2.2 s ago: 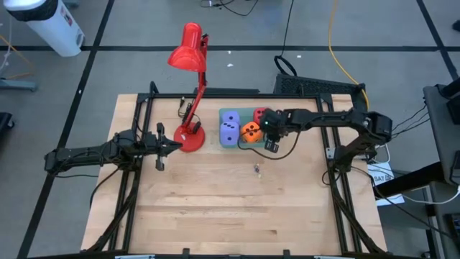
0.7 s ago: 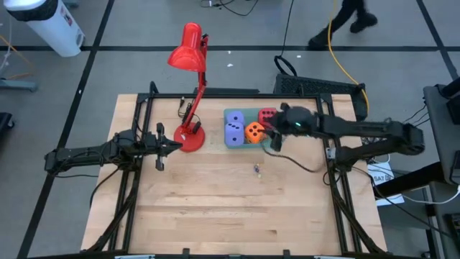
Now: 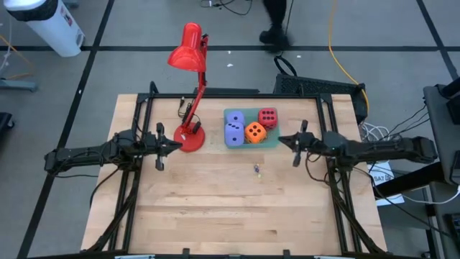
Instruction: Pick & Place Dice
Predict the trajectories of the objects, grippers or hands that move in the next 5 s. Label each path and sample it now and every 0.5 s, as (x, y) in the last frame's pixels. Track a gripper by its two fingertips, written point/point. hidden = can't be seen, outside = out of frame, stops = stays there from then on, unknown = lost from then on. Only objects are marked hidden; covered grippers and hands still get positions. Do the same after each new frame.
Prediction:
tiny yellowish die: (259, 176) (259, 176) (259, 176) (259, 176) (259, 176) (259, 176) (259, 176) (257, 178) (265, 166) (274, 154) (282, 142)
robot's right gripper: (278, 138)/(279, 137) (284, 145)/(284, 144) (279, 149)/(279, 149) (263, 158)/(264, 157) (259, 178)/(262, 168) (257, 181)/(261, 172) (256, 180)/(259, 171) (257, 178)/(258, 176) (254, 176)/(254, 174) (271, 152)/(271, 150) (282, 142)/(282, 139)

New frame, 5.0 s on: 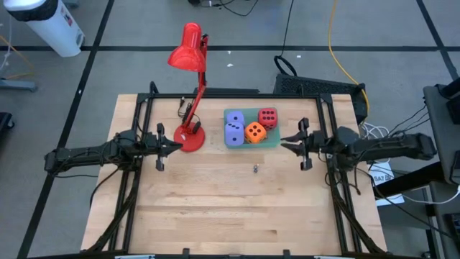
tiny yellowish die: (282, 142) (282, 141) (283, 138) (277, 136) (270, 134) (266, 133) hidden hidden hidden hidden hidden
robot's right gripper: (282, 142)/(282, 139) (282, 140)/(283, 138) (283, 138)/(283, 136) (283, 139)/(283, 136) (268, 140)/(269, 137) (266, 135)/(267, 134) (269, 134)/(270, 132) (266, 135)/(269, 130) (267, 137)/(269, 128) (265, 138)/(266, 134) (262, 139)/(265, 129)

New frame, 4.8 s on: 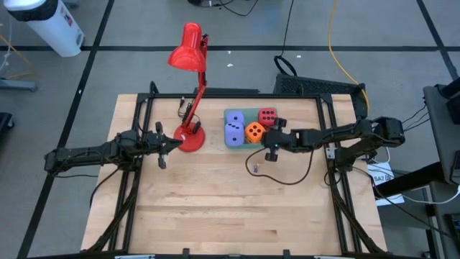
robot's left gripper: (183, 142)/(183, 143) (183, 142)/(183, 143) (183, 142)/(183, 143) (188, 146)/(188, 146) (220, 145)/(220, 146) (253, 142)/(253, 143) (271, 146)/(272, 146) (272, 141)/(272, 141) (270, 136)/(271, 136) (259, 132)/(259, 132) (208, 141)/(208, 141)
robot's right gripper: (263, 137)/(264, 135) (261, 142)/(264, 131) (262, 140)/(262, 138) (267, 148)/(270, 136) (269, 144)/(273, 133) (268, 142)/(272, 131) (267, 140)/(272, 129) (266, 142)/(270, 131) (265, 143)/(269, 131) (267, 140)/(272, 129) (263, 153)/(266, 140)

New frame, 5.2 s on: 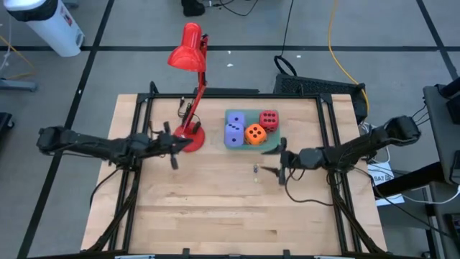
tiny yellowish die: (256, 180) (256, 180) (256, 180) (256, 180) (256, 180) (256, 180) (261, 171) (273, 162) (284, 154) (291, 144) (283, 132)
robot's left gripper: (194, 141)/(194, 141) (185, 142)/(185, 143) stops
robot's right gripper: (260, 166)/(261, 154) (259, 187)/(259, 176) (255, 188)/(255, 176) (252, 189)/(252, 177) (253, 184)/(254, 176) (251, 184)/(251, 182) (264, 167)/(263, 165) (296, 147)/(296, 145) (297, 152)/(297, 149) (293, 144)/(294, 141) (276, 133)/(277, 130)

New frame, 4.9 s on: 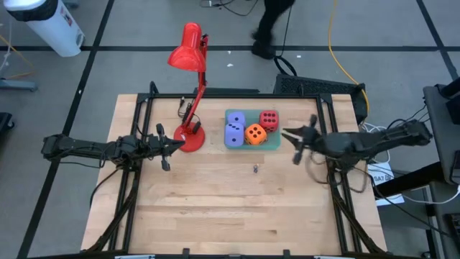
robot's left gripper: (185, 142)/(185, 143) (185, 142)/(185, 143) (185, 141)/(185, 142) (185, 141)/(185, 142) (185, 141)/(185, 142) (188, 145)/(188, 145) (216, 146)/(216, 146) (251, 142)/(251, 142) (262, 140)/(262, 140) (260, 134)/(260, 134) (254, 131)/(254, 131)
robot's right gripper: (282, 132)/(283, 129) (267, 136)/(268, 133) (268, 138)/(271, 125) (266, 133)/(268, 128) (265, 139)/(269, 126) (262, 141)/(265, 127) (259, 143)/(262, 128) (255, 144)/(259, 129) (255, 147)/(257, 131) (253, 146)/(256, 130) (256, 139)/(262, 124)

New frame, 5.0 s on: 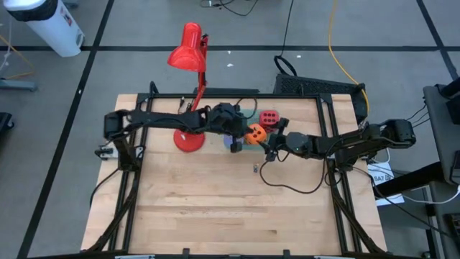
robot's left gripper: (254, 131)/(254, 131) (220, 134)/(220, 134) (201, 136)/(201, 136) (201, 137)/(201, 137) (200, 137)/(200, 138) (196, 145)/(196, 145) stops
robot's right gripper: (256, 139)/(262, 124) (257, 132)/(265, 118) (253, 128)/(261, 115) (259, 117)/(269, 106) (253, 147)/(256, 131) (261, 174)/(260, 159) (258, 169)/(257, 162) (255, 168)/(255, 161) (255, 174)/(254, 169) stops

